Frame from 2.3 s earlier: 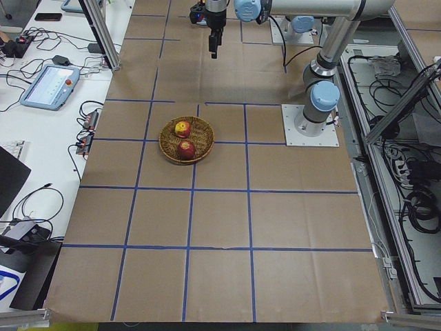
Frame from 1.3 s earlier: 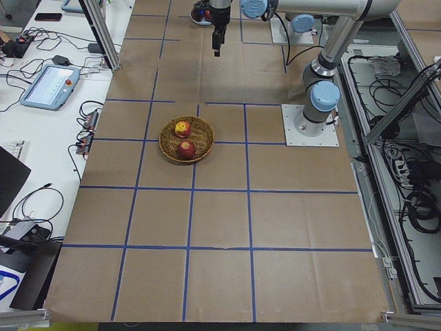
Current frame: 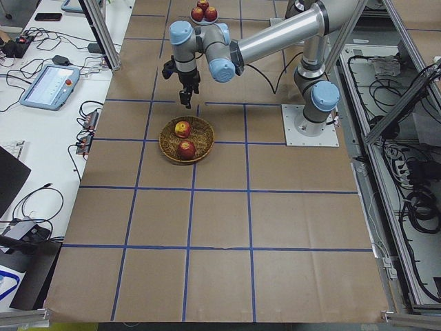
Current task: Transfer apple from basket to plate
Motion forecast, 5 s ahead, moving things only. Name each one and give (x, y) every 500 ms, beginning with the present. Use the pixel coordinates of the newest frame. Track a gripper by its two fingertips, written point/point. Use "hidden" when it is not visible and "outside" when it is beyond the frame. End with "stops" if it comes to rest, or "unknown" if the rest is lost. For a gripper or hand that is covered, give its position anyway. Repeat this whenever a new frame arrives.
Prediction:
red and yellow apple: (183, 129) (183, 129) (183, 129) (183, 129) (183, 129) (183, 118) (187, 96) (193, 71) (195, 63) stops
robot's left gripper: (189, 108)/(197, 95) (180, 128)/(187, 114) (178, 133)/(186, 119) (178, 136)/(185, 122) (178, 136)/(184, 125) (180, 123)/(184, 116) (188, 85)/(191, 79) (195, 68)/(197, 62) (193, 67)/(196, 61) (193, 68)/(197, 61) (189, 60)/(194, 49)

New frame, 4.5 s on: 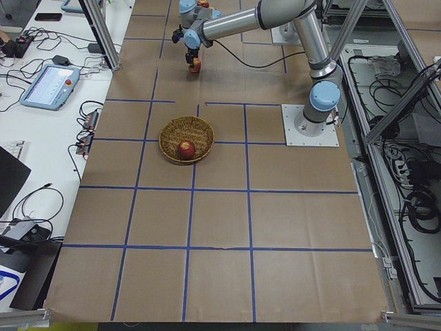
robot's left gripper: (193, 68)/(197, 61) (189, 59)/(194, 48) (198, 37)/(202, 25) (209, 30)/(213, 18) (209, 31)/(215, 19) (212, 35)/(217, 23) (212, 39)/(216, 27) stops
robot's right gripper: outside outside outside outside (208, 6)/outside (202, 25)/(203, 15) (201, 33)/(203, 23) (198, 54)/(199, 44) (196, 65)/(197, 55) (197, 70)/(198, 60) (195, 67)/(196, 61)

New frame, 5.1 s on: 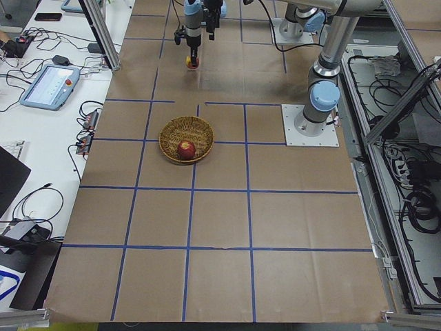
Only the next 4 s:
red and yellow apple: (192, 62) (193, 31) (194, 9) hidden hidden (203, 3) stops
robot's right gripper: (195, 65)/(195, 59) (194, 33)/(195, 28) (203, 4)/outside outside (206, 3)/outside (207, 5)/outside outside outside outside

